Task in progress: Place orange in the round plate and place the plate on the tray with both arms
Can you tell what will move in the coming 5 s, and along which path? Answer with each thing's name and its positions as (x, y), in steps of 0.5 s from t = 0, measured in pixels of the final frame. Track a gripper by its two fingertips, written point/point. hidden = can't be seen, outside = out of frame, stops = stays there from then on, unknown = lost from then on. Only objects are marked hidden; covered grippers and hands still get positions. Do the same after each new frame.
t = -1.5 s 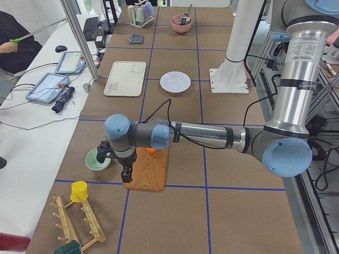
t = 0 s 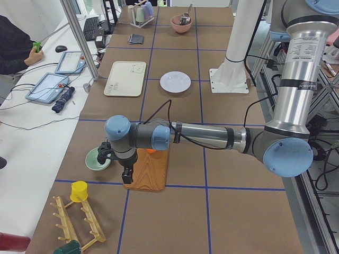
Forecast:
orange: (151, 147) (151, 147) (151, 147) (151, 147) (151, 147) (151, 147) (151, 145) (149, 130) (147, 116) (158, 92) (170, 77)
robot's left gripper: (131, 181)/(134, 162) (130, 178)/(134, 160) (130, 161)/(136, 145) (140, 145)/(145, 131) (146, 148)/(150, 135) (148, 150)/(152, 138) (151, 152)/(155, 140) (151, 149)/(155, 139) (146, 124)/(149, 115) (163, 87)/(162, 80) (175, 81)/(174, 74)

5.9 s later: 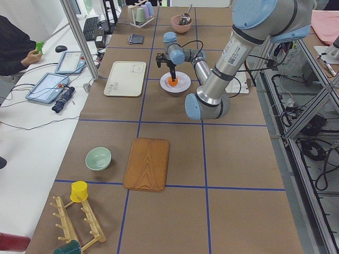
robot's left gripper: (173, 81)/(172, 73) (161, 81)/(160, 71) (145, 95)/(147, 86) (135, 112)/(137, 102) (128, 121)/(131, 111) (127, 124)/(130, 113) (127, 124)/(130, 114) stops
robot's right gripper: (161, 6)/(160, 3) (161, 15)/(161, 13) (163, 34)/(164, 32) (167, 52)/(169, 50) (177, 62)/(178, 62) (180, 69)/(181, 69) (179, 71)/(180, 71) (178, 72)/(179, 72) (177, 73)/(179, 74) (176, 75)/(178, 76) (176, 76)/(178, 77)

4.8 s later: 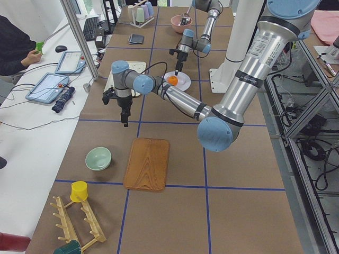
round white plate: (175, 82) (175, 83) (174, 83) (174, 84) (174, 83) (173, 83) (168, 78) (159, 73) (142, 69) (126, 65) (125, 71)
robot's right gripper: (176, 76)/(178, 76) (176, 76)/(178, 77) (175, 77)/(177, 77) (175, 78)/(176, 78) (175, 77)/(175, 77) (175, 75)/(175, 75) (172, 71)/(172, 71) (161, 64)/(161, 64) (143, 60)/(143, 60) (132, 58)/(132, 59) (128, 62)/(128, 62)

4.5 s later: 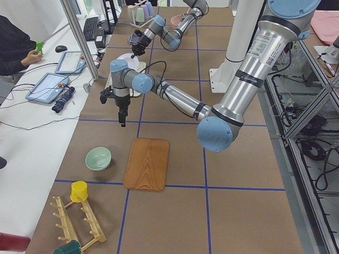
round white plate: (126, 65) (125, 70) (124, 76) stops
robot's left gripper: (124, 127)/(126, 116) (120, 128)/(123, 118) (120, 128)/(122, 118) (120, 128)/(122, 118) (119, 128)/(121, 118) (118, 128)/(121, 119) (116, 131)/(119, 121) (111, 147)/(117, 134) (123, 175)/(130, 159) (129, 194)/(136, 177) (131, 185)/(136, 167)
robot's right gripper: (132, 58)/(132, 59) (128, 62)/(128, 62) (126, 65)/(126, 65) (127, 66)/(128, 66) (130, 65)/(136, 66) (140, 59)/(145, 55) (146, 42)/(148, 36) (150, 22)/(149, 15) (158, 11)/(157, 5) (162, 10)/(161, 5) (165, 9)/(164, 4)

